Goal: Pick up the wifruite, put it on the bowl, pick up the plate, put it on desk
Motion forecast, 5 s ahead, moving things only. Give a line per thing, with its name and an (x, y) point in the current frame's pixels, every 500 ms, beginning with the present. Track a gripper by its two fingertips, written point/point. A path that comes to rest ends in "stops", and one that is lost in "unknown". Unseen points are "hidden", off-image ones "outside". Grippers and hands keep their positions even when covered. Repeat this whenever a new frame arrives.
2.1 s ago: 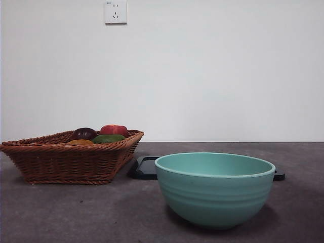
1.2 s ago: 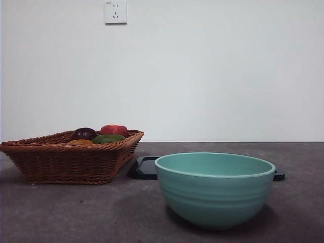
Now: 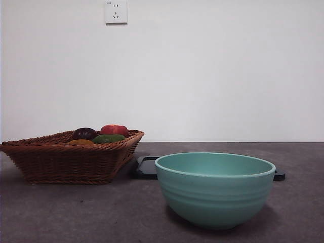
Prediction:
orange fruit: (80, 151) (80, 151) (80, 151) (80, 151) (80, 151) (80, 151) (78, 150) (86, 130) (113, 78) (170, 81) (211, 152)
left gripper: outside outside outside outside (35, 89)/(88, 71) (51, 138)/(101, 131) (54, 158)/(98, 156) (70, 137)/(105, 137) (96, 84)/(139, 87) (151, 93)/(203, 92) (193, 165)/(244, 167)

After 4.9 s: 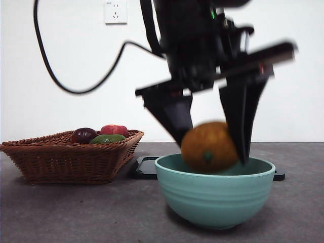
orange fruit: (210, 147) (214, 185) (218, 192) (218, 192) (218, 192) (218, 192) (218, 192) (218, 192) (218, 192) (218, 192) (218, 183)
teal bowl: (215, 189) (215, 189) (217, 190) (217, 190) (217, 190) (217, 190) (217, 190) (217, 190) (217, 190) (217, 190) (215, 180)
left gripper: (193, 161)/(245, 163) (192, 195)/(243, 196) (188, 165)/(262, 159) (179, 73)/(259, 43) outside outside outside outside outside outside outside
right gripper: outside outside outside outside outside outside outside (263, 76)/(321, 104) (251, 142)/(308, 156) (251, 180)/(283, 182) (246, 175)/(252, 173)

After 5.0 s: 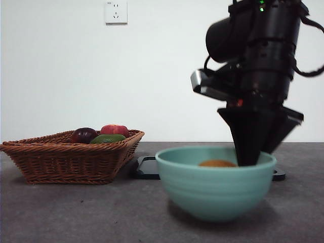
orange fruit: (218, 183) hidden (197, 149) (198, 151) hidden hidden hidden hidden hidden hidden hidden
teal bowl: (216, 183) (188, 119) (194, 148) (197, 151) (198, 154) stops
right gripper: (247, 177)/(254, 176) (217, 113)/(222, 111) (218, 143)/(222, 142) (216, 141)/(229, 142) (211, 135)/(239, 138) outside outside outside outside outside outside

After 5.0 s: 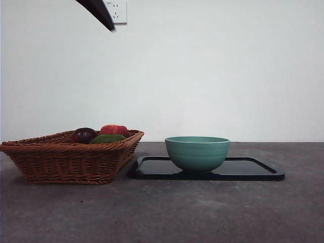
orange fruit: hidden hidden hidden hidden hidden hidden hidden hidden (198, 124) (198, 77) (199, 49)
left gripper: (113, 31)/(163, 0) (145, 67)/(198, 51) (165, 101)/(216, 96) (175, 125)/(222, 123) (180, 139)/(224, 138) (183, 144)/(226, 143) (183, 153)/(222, 152) (186, 151)/(213, 151) (186, 125)/(213, 124) (185, 76)/(214, 74) (185, 49)/(215, 46)

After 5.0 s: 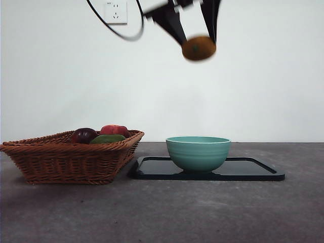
orange fruit: (199, 48) (184, 0) (133, 0) (65, 15) (44, 66) (58, 102) (70, 133) (72, 146) (75, 149) stops
left gripper: (185, 48)/(215, 45) outside outside (46, 6)/(86, 16) (30, 61)/(65, 68) (45, 100)/(78, 104) (57, 132)/(88, 133) (59, 146)/(90, 148) (61, 149)/(93, 151) (57, 149)/(99, 151) (49, 113)/(100, 110)

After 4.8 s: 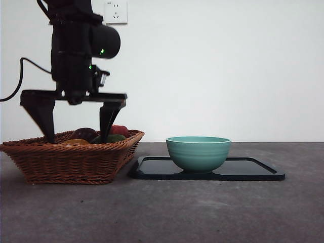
teal bowl: (198, 154) (198, 154) (198, 154) (198, 154) (198, 154) (198, 154) (198, 154) (198, 154) (198, 154) (201, 150) (223, 122)
left gripper: (52, 144)/(103, 145) (45, 75)/(96, 68) (40, 32)/(91, 20) outside outside outside outside outside outside outside outside
right gripper: outside outside outside outside outside outside outside (201, 74)/(251, 95) (207, 131)/(234, 140) (224, 146)/(231, 148) (249, 117)/(255, 117)

